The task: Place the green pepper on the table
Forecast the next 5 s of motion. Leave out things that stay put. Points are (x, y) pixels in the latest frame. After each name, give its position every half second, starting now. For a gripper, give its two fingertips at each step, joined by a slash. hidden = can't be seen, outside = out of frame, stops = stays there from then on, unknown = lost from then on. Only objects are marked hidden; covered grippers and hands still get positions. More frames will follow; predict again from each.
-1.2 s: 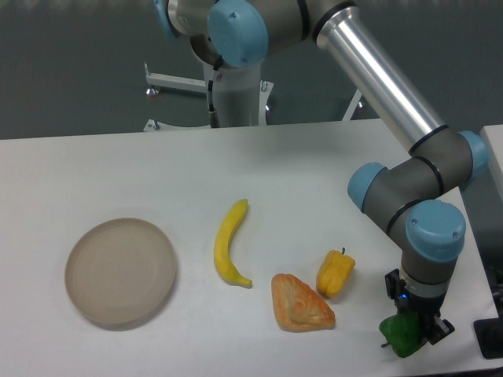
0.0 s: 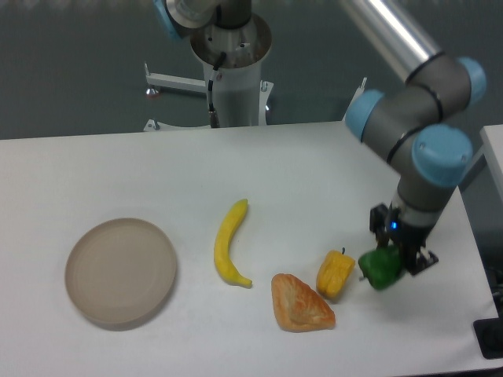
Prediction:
green pepper: (382, 268) (368, 213) (355, 193) (345, 187) stops
gripper: (395, 271)/(384, 260) (383, 207)/(374, 196) (363, 190)/(355, 180) (354, 189)/(346, 178) (356, 190)/(345, 175) (382, 195)/(356, 166) (404, 222)/(374, 191) (418, 253)/(387, 220) (419, 263)/(386, 232) (420, 266)/(385, 236) (416, 269)/(382, 238)

